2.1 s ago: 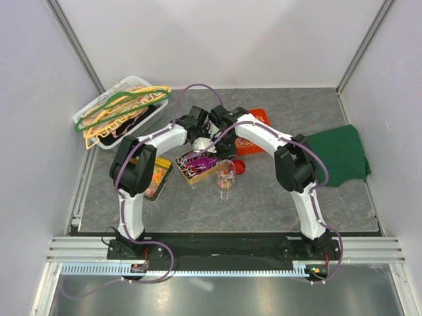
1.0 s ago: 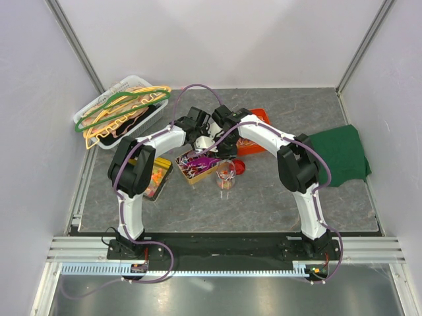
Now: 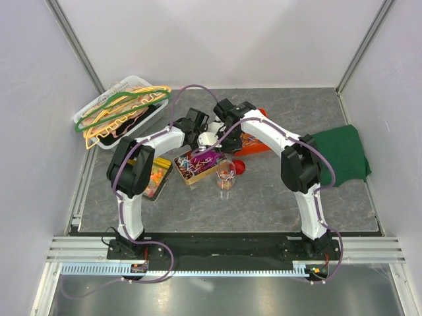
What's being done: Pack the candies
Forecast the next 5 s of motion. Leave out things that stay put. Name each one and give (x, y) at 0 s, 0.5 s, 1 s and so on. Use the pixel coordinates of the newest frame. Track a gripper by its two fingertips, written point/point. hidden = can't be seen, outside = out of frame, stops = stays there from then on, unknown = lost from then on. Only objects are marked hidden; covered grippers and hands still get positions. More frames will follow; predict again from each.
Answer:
gold tin of lollipops: (199, 165) (199, 165) (199, 166) (201, 163) (201, 161) (201, 161) (200, 156) (200, 154) stops
purple scoop: (210, 155) (211, 156) (212, 157) (213, 153) (213, 152) (213, 151) (212, 146) (211, 138) (220, 124) (235, 135) (242, 153)
robot's left gripper: (205, 150)/(205, 150) (204, 151)/(204, 151) (204, 152)/(204, 152) (205, 148)/(205, 148) (204, 146)/(204, 146) (195, 141)/(201, 148) (185, 130)/(197, 139) (171, 117)/(186, 125) (165, 133)/(179, 140) (162, 146)/(177, 153) (162, 148)/(176, 156)
robot's right gripper: (232, 153)/(230, 149) (232, 155)/(231, 150) (234, 158)/(233, 153) (233, 154)/(233, 150) (233, 153)/(232, 149) (233, 152)/(232, 148) (232, 149)/(231, 145) (232, 144)/(232, 140) (242, 128)/(243, 123) (265, 141)/(265, 136) (273, 160)/(273, 154)

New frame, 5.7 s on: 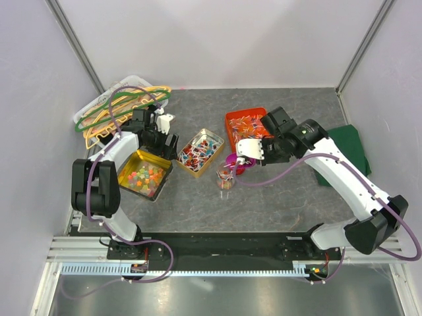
gold tin of lollipops: (200, 152) (200, 152) (200, 152) (199, 152) (197, 150) (200, 138) (207, 140) (219, 136) (222, 138) (217, 144) (218, 144)
purple scoop: (242, 161) (241, 161) (237, 146) (234, 137) (234, 136) (237, 131) (237, 130) (240, 129) (242, 132) (241, 138) (235, 143)
orange tray of lollipops: (250, 130) (250, 130) (250, 130) (249, 131) (249, 131) (249, 130) (252, 130) (261, 127) (269, 125) stops
robot's left gripper: (162, 150)/(177, 157) (162, 151)/(177, 158) (163, 150)/(178, 157) (169, 153)/(179, 159) (177, 152)/(177, 152) (181, 135)/(181, 135) (189, 135)/(189, 135) (208, 124)/(208, 124) (204, 133)/(204, 133) stops
robot's right gripper: (274, 159)/(273, 153) (274, 158)/(273, 152) (270, 144)/(269, 138) (268, 140)/(268, 134) (268, 140)/(268, 134) (269, 138)/(270, 131) (267, 137)/(268, 131) (268, 140)/(269, 135) (271, 141)/(272, 135) (269, 131)/(268, 125) (261, 133)/(259, 128)

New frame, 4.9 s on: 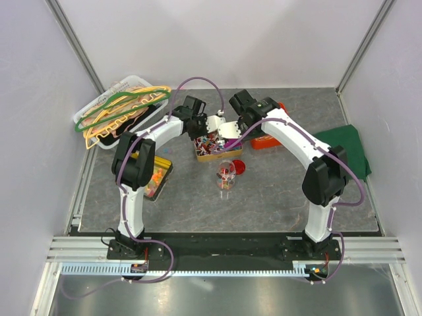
purple scoop: (235, 143) (235, 144) (223, 141) (222, 140) (222, 140) (222, 140) (224, 136) (221, 138) (216, 142) (215, 145) (215, 146)
robot's left gripper: (201, 134)/(201, 134) (201, 134)/(201, 134) (201, 133)/(201, 133) (198, 130)/(199, 132) (195, 129)/(197, 135) (195, 134)/(195, 134) (194, 134)/(194, 134) (194, 134)/(194, 134) (195, 136)/(195, 136) (196, 140)/(196, 140) (197, 140)/(197, 140)
robot's right gripper: (260, 134)/(259, 128) (263, 134)/(261, 129) (251, 134)/(248, 129) (249, 133)/(247, 128) (250, 133)/(247, 128) (250, 132)/(248, 127) (254, 125)/(252, 120) (250, 127)/(247, 122) (243, 131)/(240, 126) (240, 138)/(238, 133) (239, 142)/(237, 138)

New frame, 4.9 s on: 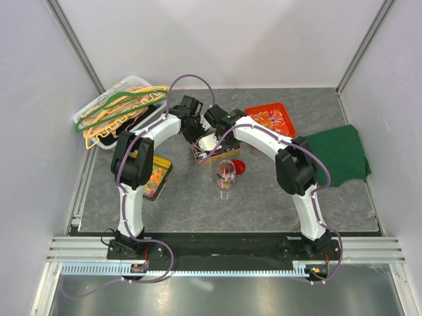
gold tin of lollipops: (215, 145) (215, 146) (216, 146) (216, 146) (216, 147) (215, 147) (215, 145) (210, 138) (207, 135) (206, 136) (203, 137)
purple scoop: (214, 146) (216, 148) (218, 147) (221, 146) (221, 147) (222, 146) (224, 145) (228, 149) (232, 145) (236, 141) (242, 146)
robot's left gripper: (197, 140)/(197, 140) (198, 140)/(198, 140) (198, 141)/(198, 141) (197, 141)/(197, 141) (196, 141)/(196, 141) (196, 142)/(196, 142) (197, 142)/(197, 142) (191, 136)/(191, 136) (188, 135)/(188, 135) (184, 134)/(188, 138) (178, 132)/(186, 139)
robot's right gripper: (239, 141)/(236, 136) (239, 144)/(237, 139) (239, 145)/(238, 141) (241, 147)/(240, 142) (241, 149)/(240, 145) (243, 151)/(242, 147) (245, 152)/(245, 148) (251, 158)/(251, 154) (256, 155)/(256, 150) (261, 149)/(261, 144) (270, 154)/(270, 148)

